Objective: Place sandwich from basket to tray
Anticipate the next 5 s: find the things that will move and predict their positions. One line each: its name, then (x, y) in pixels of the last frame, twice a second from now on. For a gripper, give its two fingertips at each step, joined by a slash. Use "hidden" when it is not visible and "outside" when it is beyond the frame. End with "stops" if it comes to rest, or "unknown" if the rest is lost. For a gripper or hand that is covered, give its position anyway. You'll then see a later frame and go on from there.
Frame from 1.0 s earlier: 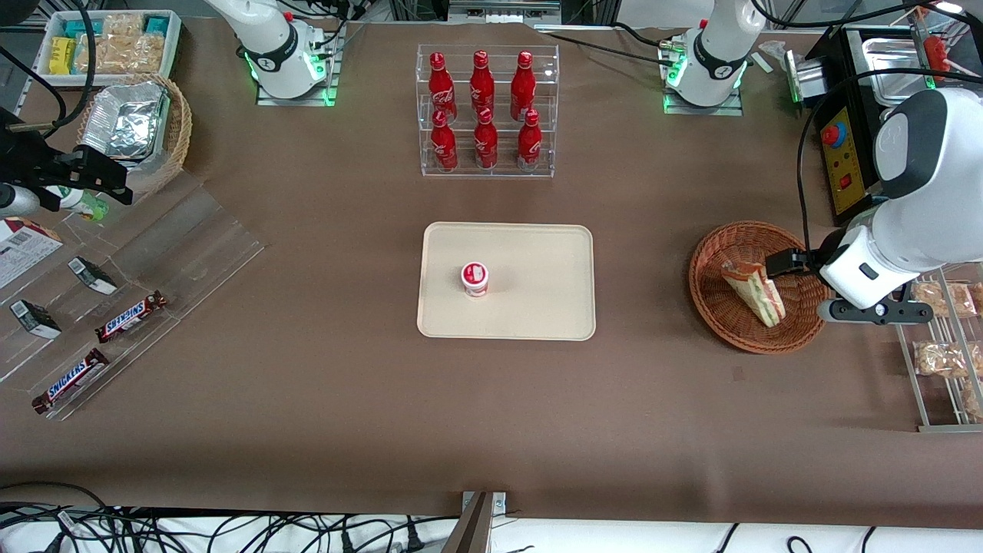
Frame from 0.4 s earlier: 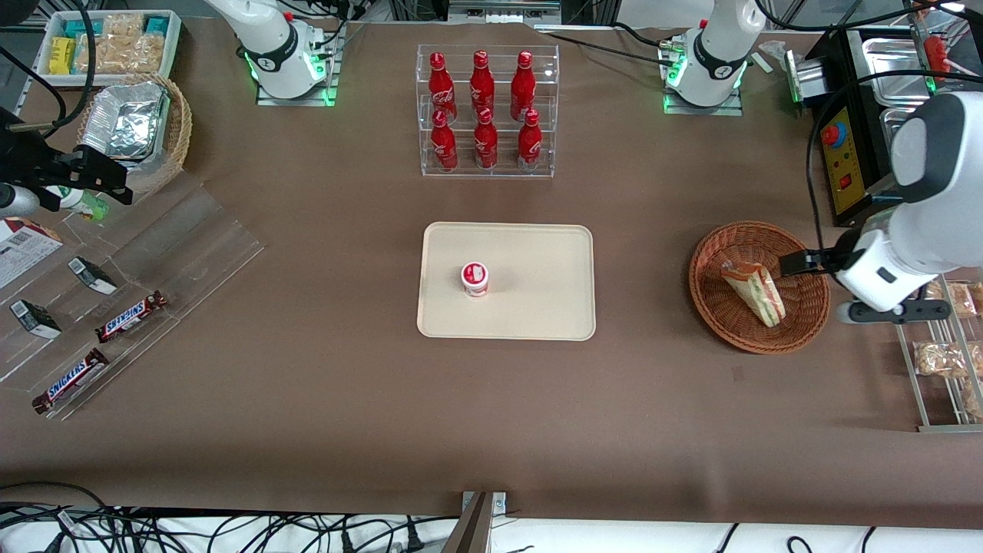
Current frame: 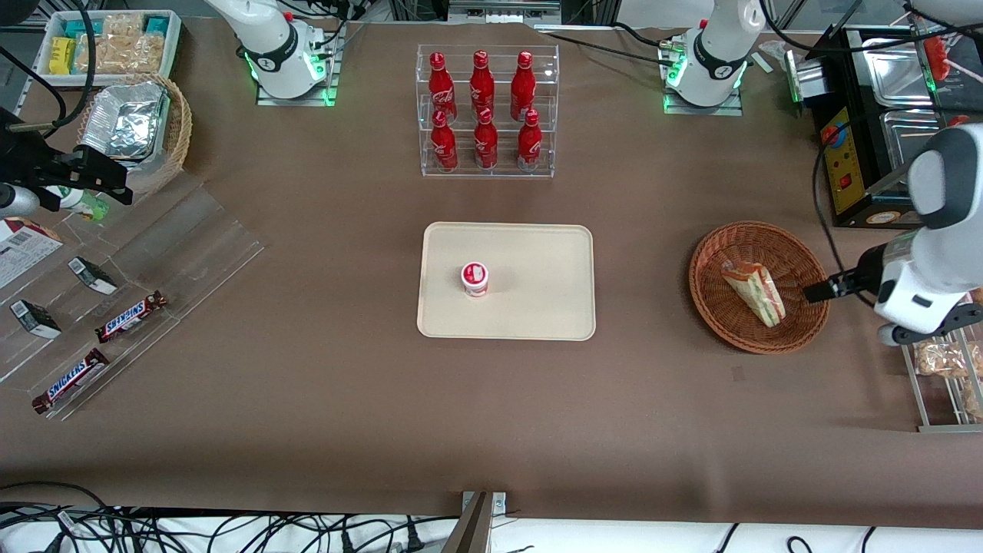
wrapped triangular sandwich: (756, 292) (756, 292) (756, 292) (756, 292) (756, 292) (755, 292) (736, 287) (665, 266) (592, 265) (559, 268) (557, 275)
gripper: (808, 292)/(856, 276) (767, 302)/(805, 280) (745, 292)/(778, 269) (745, 292)/(775, 267) (739, 292)/(768, 266) (747, 286)/(757, 276) (731, 274)/(744, 265) (654, 239)/(671, 234) (580, 240)/(595, 239) (552, 242)/(567, 242) (549, 253)/(563, 252)

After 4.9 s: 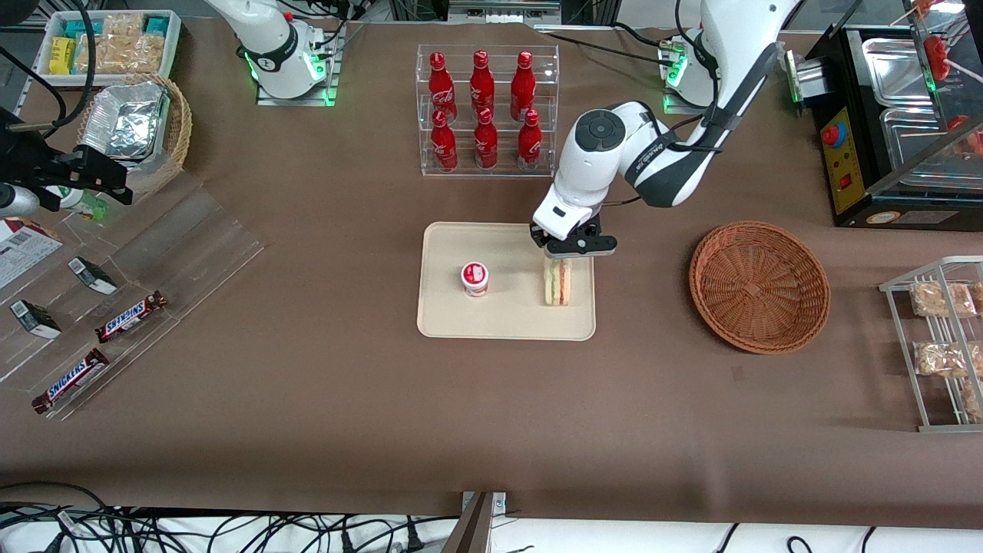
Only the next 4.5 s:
gripper: (550, 252)/(564, 251) (546, 254)/(560, 253) (545, 261)/(559, 260) (542, 263)/(558, 262) (539, 263)/(560, 261) (529, 264)/(569, 260) (545, 268)/(588, 256) (584, 279)/(631, 263) (609, 288)/(657, 273) (729, 291)/(784, 286)

